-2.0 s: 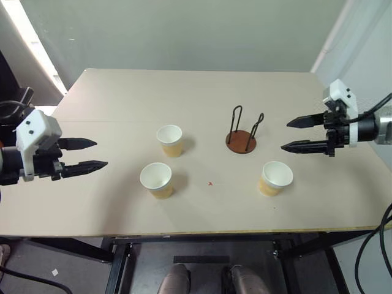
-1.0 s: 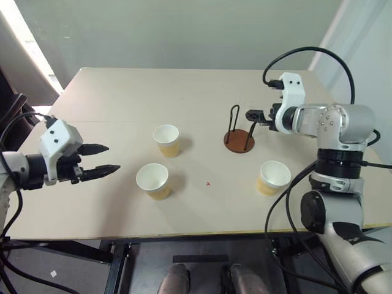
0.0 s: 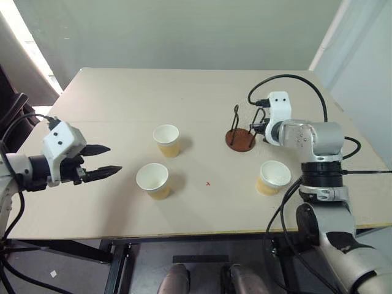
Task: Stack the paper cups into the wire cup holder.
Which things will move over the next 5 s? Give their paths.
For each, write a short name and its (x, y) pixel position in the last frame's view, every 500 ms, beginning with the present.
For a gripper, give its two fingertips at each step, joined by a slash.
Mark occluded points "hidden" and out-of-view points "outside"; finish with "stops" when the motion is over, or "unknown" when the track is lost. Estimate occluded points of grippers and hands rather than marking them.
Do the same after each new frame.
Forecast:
wire cup holder with wooden base: (243, 130) (206, 160) (209, 178) (210, 178) (212, 178) (210, 178) stops
yellow paper cup: (273, 178) (273, 178) (273, 178) (274, 178) (276, 178) (271, 176) (274, 178) (265, 172) (227, 151) (211, 172) (209, 178)
left gripper: (111, 149)/(122, 167) (135, 149)/(140, 173) (151, 164)/(153, 188) (156, 164)/(157, 189) (160, 154)/(163, 180) (164, 155)/(167, 179) (159, 155)/(163, 179) (158, 153)/(163, 177) (141, 151)/(146, 176) (135, 155)/(140, 180) (145, 170)/(144, 195)
right gripper: (250, 125)/(252, 128) (221, 146)/(221, 149) (219, 161)/(220, 165) (223, 154)/(226, 163) (251, 134)/(258, 164) (268, 165)/(275, 194) (272, 176)/(275, 191) (267, 174)/(266, 181) (235, 154)/(234, 161) (221, 154)/(228, 168) (208, 133)/(218, 165)

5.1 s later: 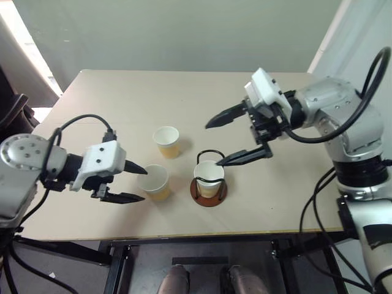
wire cup holder with wooden base: (209, 180) (210, 180) (212, 180) (213, 180) (215, 182) (217, 183) stops
yellow paper cup: (209, 178) (209, 178) (212, 178) (213, 179) (216, 180) (218, 182) stops
yellow paper cup: (155, 183) (155, 183) (165, 169) (205, 117) (214, 155) (214, 164) (220, 175) (220, 177) (219, 178) stops
yellow paper cup: (167, 142) (167, 142) (169, 142) (171, 142) (173, 143) hidden hidden hidden hidden (177, 136) (196, 108)
left gripper: (148, 173)/(145, 198) (157, 184)/(153, 199) (162, 172)/(163, 178) (196, 121)/(199, 129) (207, 158)/(208, 165) (207, 166)/(205, 172) (211, 167)/(202, 176) (195, 159)/(190, 167) (180, 151)/(177, 158) (172, 142)/(173, 146) (186, 112)/(191, 123)
right gripper: (205, 127)/(216, 164) (198, 136)/(200, 170) (219, 136)/(221, 170) (258, 133)/(262, 169) (282, 132)/(286, 170) (291, 133)/(292, 168) (287, 133)/(285, 167) (269, 130)/(265, 162) (251, 128)/(244, 156) (247, 128)/(239, 155) (279, 135)/(276, 165)

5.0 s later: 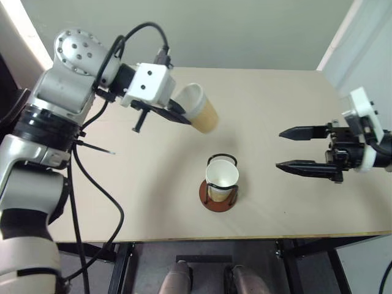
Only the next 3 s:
wire cup holder with wooden base: (219, 184) (217, 183) (217, 183) (217, 183) (215, 183) (212, 182) (209, 182)
yellow paper cup: (221, 183) (217, 181) (217, 181) (217, 181) (216, 181) (212, 180) (209, 179)
yellow paper cup: (222, 180) (219, 178) (218, 178) (218, 178) (217, 178) (213, 177) (210, 176)
yellow paper cup: (196, 108) (218, 153) (213, 159) (214, 166) (217, 174) (213, 173) (210, 173)
left gripper: (186, 112)/(191, 123) (207, 154)/(209, 165) (203, 160)/(204, 170) (208, 160)/(202, 173) (198, 155)/(186, 174) (148, 156)/(147, 174) (107, 155)/(115, 172)
right gripper: (279, 135)/(276, 165) (283, 130)/(280, 162) (282, 131)/(276, 162) (280, 132)/(273, 163) (280, 132)/(275, 161) (286, 129)/(283, 153) (290, 125)/(288, 145)

